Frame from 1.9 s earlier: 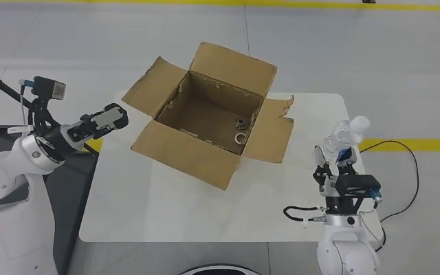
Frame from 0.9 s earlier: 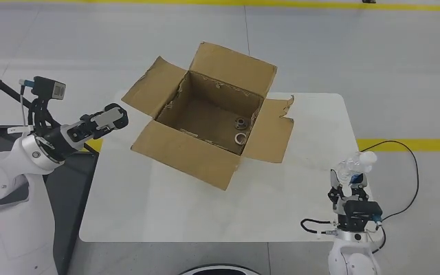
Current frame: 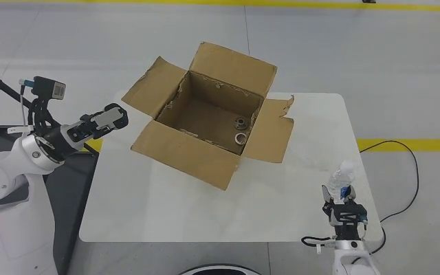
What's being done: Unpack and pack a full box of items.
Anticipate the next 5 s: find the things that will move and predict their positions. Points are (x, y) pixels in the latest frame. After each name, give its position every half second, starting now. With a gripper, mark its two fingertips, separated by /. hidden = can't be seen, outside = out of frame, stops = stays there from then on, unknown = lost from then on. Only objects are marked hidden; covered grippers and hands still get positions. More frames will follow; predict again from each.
clear plastic bottle: (342, 180) (339, 182) (337, 185) (337, 189) (338, 191) stops
robot's right gripper: (323, 184)/(346, 184) (322, 187)/(343, 188) (319, 190)/(340, 190) (319, 193)/(339, 193) (320, 193)/(341, 193) (317, 194)/(362, 196) (325, 194)/(374, 196) (340, 188)/(394, 179) (341, 178)/(396, 160) (304, 140)/(351, 104) (289, 131)/(334, 93)

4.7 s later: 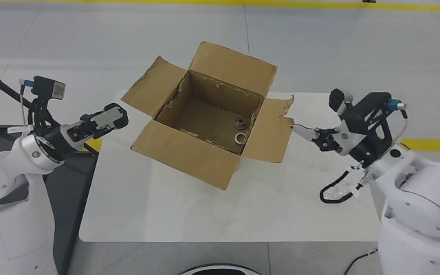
open cardboard box: (210, 115) (210, 115) (210, 115) (210, 115) (210, 115) (210, 115) (210, 115) (211, 118) (217, 127) (223, 137) (225, 140)
round metal flange: (241, 124) (241, 124) (241, 124) (241, 124) (241, 124) (241, 124) hidden hidden hidden (251, 138) (251, 138)
silver metal ring: (241, 138) (241, 138) (241, 138) (241, 138) (241, 138) (241, 138) (241, 138) hidden hidden (257, 153) (257, 153)
robot's right gripper: (290, 130)/(335, 92) (285, 122)/(329, 77) (246, 93)/(269, 37) (234, 104)/(249, 51) (224, 127)/(221, 79) (224, 144)/(218, 101) (227, 152)/(222, 111) (233, 161)/(230, 121) (244, 172)/(244, 131) (258, 176)/(261, 134) (251, 168)/(257, 126)

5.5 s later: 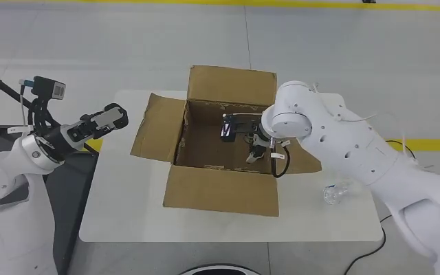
robot's right gripper: (248, 164)/(255, 124) (240, 159)/(252, 124) (237, 159)/(253, 127) (238, 160)/(252, 128) (243, 154)/(253, 128) (242, 154)/(252, 128) (243, 149)/(249, 133) (242, 147)/(249, 133) (243, 140)/(243, 139) (239, 144)/(245, 131) (241, 146)/(247, 129)

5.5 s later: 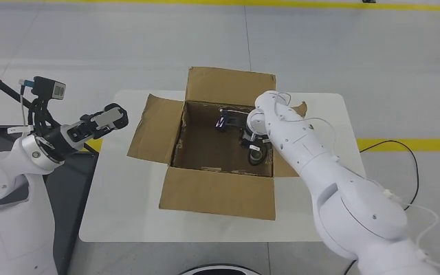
round metal flange: (244, 142) (243, 143) (241, 145) (241, 145) (241, 145) (241, 145) (240, 144) (240, 141) (237, 135) (234, 132) (229, 122)
robot's right gripper: (239, 146)/(244, 133) (236, 148)/(242, 132) (237, 149)/(243, 134) (236, 149)/(242, 135) (235, 149)/(241, 135) (236, 149)/(241, 136) (237, 148)/(241, 139) (238, 141)/(240, 137) (236, 134)/(238, 130) (232, 131)/(233, 127) (228, 123)/(229, 118)

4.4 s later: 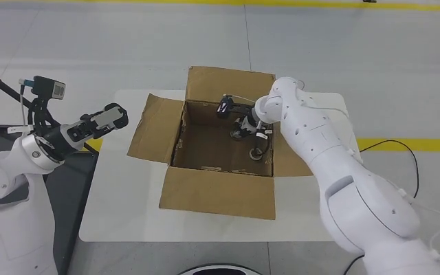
round metal flange: (236, 135) (229, 121) (232, 128) (234, 131) (251, 130) (280, 133) (308, 136) (351, 131) (351, 140) (340, 137) (337, 142)
robot's right gripper: (234, 134)/(236, 130) (227, 122)/(228, 118) (231, 133)/(232, 128) (231, 131)/(233, 126) (254, 133)/(256, 127) (302, 138)/(305, 132) (312, 139)/(315, 133) (351, 130)/(356, 126) (352, 138)/(356, 135) (340, 135)/(344, 133) (341, 136)/(345, 135)

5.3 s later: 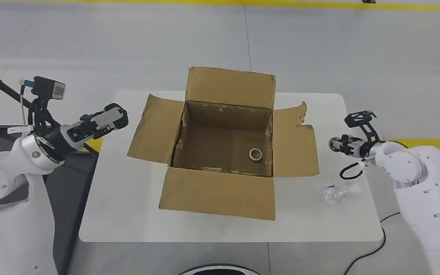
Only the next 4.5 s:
robot's right gripper: (334, 142)/(338, 141) (331, 144)/(336, 143) (330, 144)/(335, 143) (326, 139)/(344, 137) (327, 137)/(358, 129) (341, 123)/(373, 105) (339, 127)/(366, 95) (314, 114)/(335, 63) (278, 122)/(278, 65) (267, 127)/(253, 71)

